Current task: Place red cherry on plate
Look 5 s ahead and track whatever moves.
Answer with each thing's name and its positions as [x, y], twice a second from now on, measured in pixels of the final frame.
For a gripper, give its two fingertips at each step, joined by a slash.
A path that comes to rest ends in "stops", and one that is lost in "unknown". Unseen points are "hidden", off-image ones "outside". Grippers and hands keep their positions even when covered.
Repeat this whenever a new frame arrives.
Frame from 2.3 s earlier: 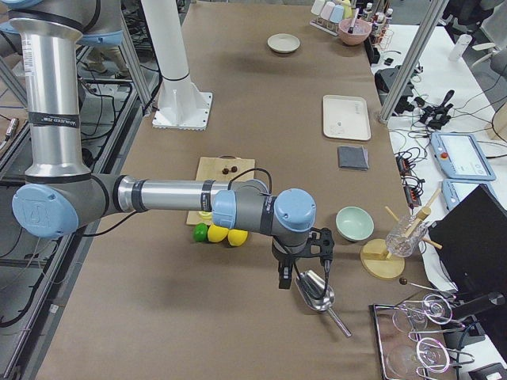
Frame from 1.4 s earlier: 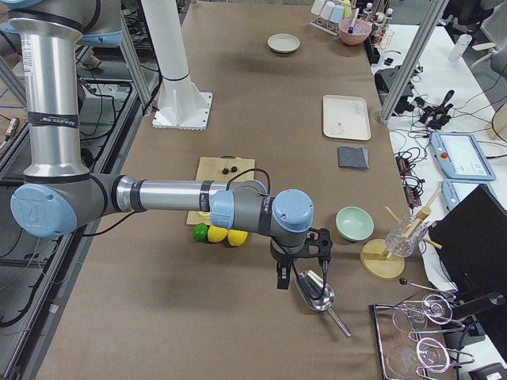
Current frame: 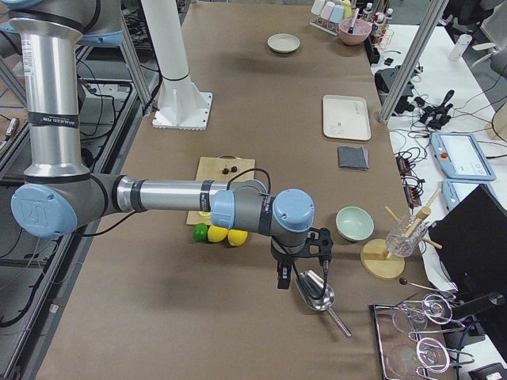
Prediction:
round cream plate: [284, 43] [284, 43] [284, 43] [284, 43] [284, 43] [284, 43] [284, 43] [284, 43] [284, 43] [289, 45] [301, 51]
robot's left gripper: outside outside outside outside/[292, 1] [293, 13]/[291, 19] [288, 28]/[285, 33] [285, 34]/[281, 39] [283, 36]/[281, 39] [282, 38]/[282, 38] [290, 32]/[290, 33] [305, 26]/[305, 26]
robot's right gripper: [283, 252]/[282, 282] [284, 251]/[283, 282] [284, 251]/[283, 281] [286, 250]/[285, 280] [288, 248]/[287, 278] [289, 246]/[288, 276] [289, 246]/[288, 276] [290, 245]/[289, 275] stops

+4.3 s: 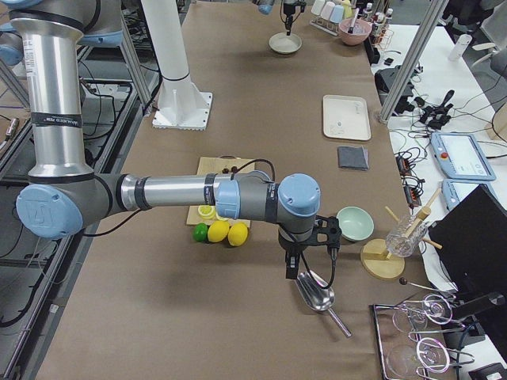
round cream plate: [285, 43] [297, 49] [308, 54] [306, 73] hidden hidden hidden [276, 110] stops
robot's left gripper: [286, 36]/[286, 37] [299, 26]/[299, 27] [312, 34]/[312, 35] [300, 67]/[300, 67] [279, 95]/[279, 95] [273, 101]/[273, 101] [272, 100]/[273, 101] [283, 86]/[284, 92] [299, 70]/[298, 78] [305, 60]/[303, 68] [306, 58]/[304, 66]
robot's right gripper: [292, 243]/[291, 273] [293, 243]/[292, 273] [292, 243]/[291, 273] [292, 244]/[291, 274] [294, 236]/[293, 266] [298, 195]/[294, 221] [288, 160]/[282, 182] [269, 152]/[264, 171] [248, 153]/[248, 171] [242, 159]/[244, 174] [240, 162]/[243, 177]

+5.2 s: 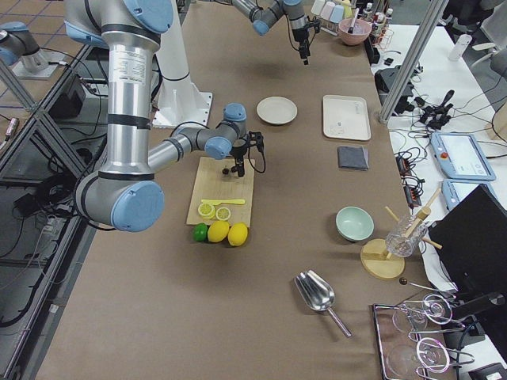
pair of dark red cherries: [230, 170] [231, 168] [240, 156] [249, 143] [256, 132] [262, 123] [267, 113] hidden hidden hidden [269, 110]
robot's left gripper: [306, 58]/[304, 66] [306, 58]/[304, 66] [306, 58]/[304, 66] [309, 52]/[307, 60] [310, 30]/[307, 38] [304, 15]/[301, 23] [301, 11]/[300, 19] [301, 10]/[299, 19] [301, 8]/[300, 17] [299, 0]/[298, 8] outside/[294, 4]
robot's right gripper: [239, 162]/[241, 177] [234, 165]/[235, 176] [236, 165]/[237, 169] [248, 148]/[249, 152] [269, 123]/[270, 126] [281, 108]/[282, 111] [275, 110]/[274, 113] [273, 111]/[272, 114] [282, 95]/[281, 107] [308, 128]/[309, 144] [308, 193]/[310, 216]

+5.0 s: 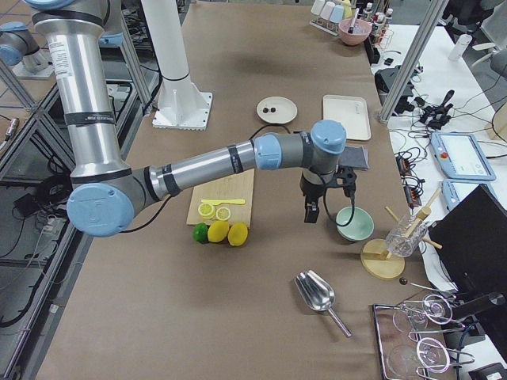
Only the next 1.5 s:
robot's right gripper: [306, 197]/[307, 221] [280, 236]/[280, 264] [276, 242]/[277, 271] [278, 243]/[278, 271]

